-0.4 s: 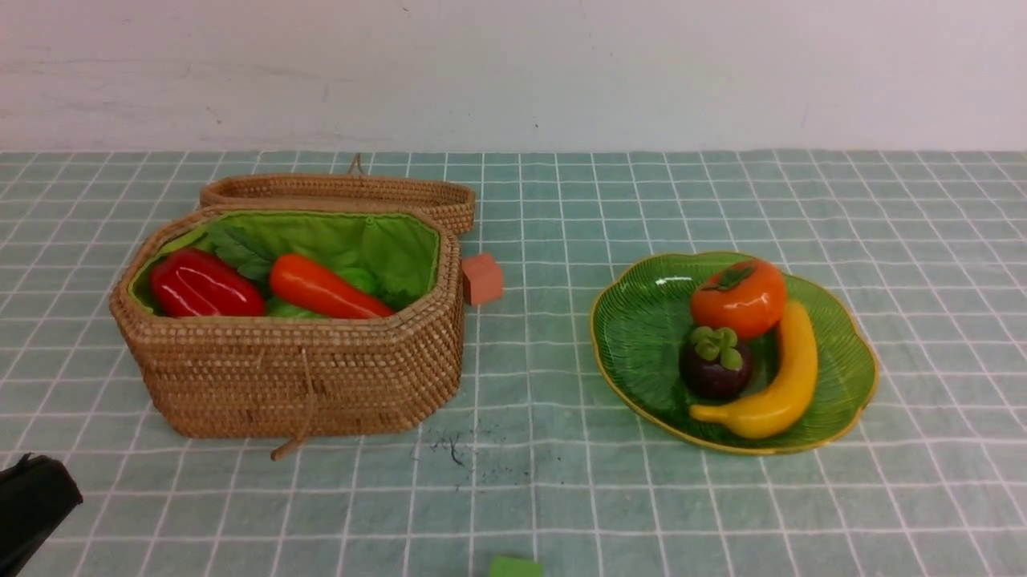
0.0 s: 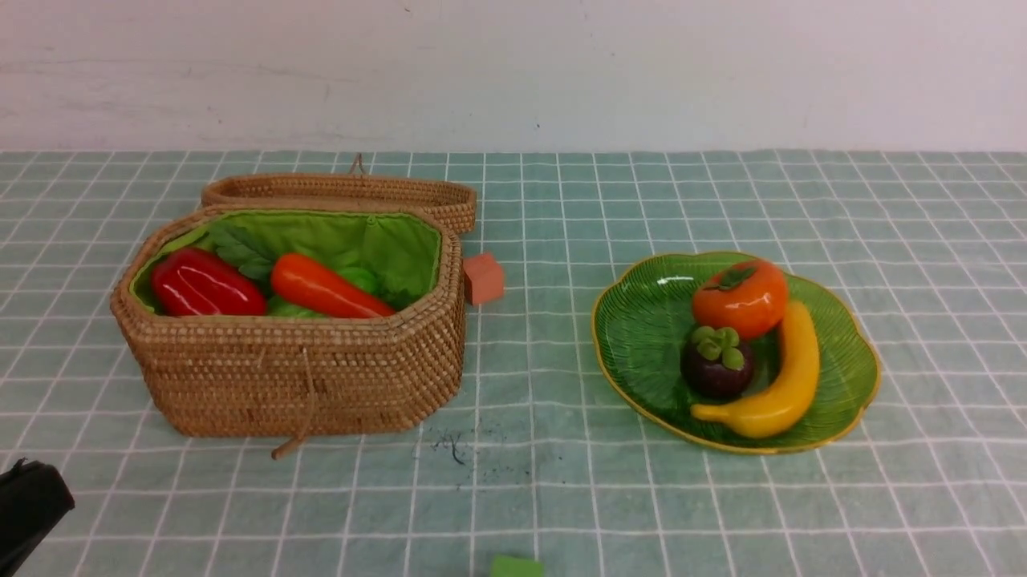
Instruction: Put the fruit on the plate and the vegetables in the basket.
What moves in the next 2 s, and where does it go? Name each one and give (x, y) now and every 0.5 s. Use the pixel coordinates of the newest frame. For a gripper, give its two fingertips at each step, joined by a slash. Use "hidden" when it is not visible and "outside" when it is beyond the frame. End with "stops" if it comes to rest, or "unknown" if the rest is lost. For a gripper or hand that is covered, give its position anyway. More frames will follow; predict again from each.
robot's left gripper: (48, 482)/(50, 483) (29, 495)/(34, 496) (16, 505)/(21, 506) outside outside

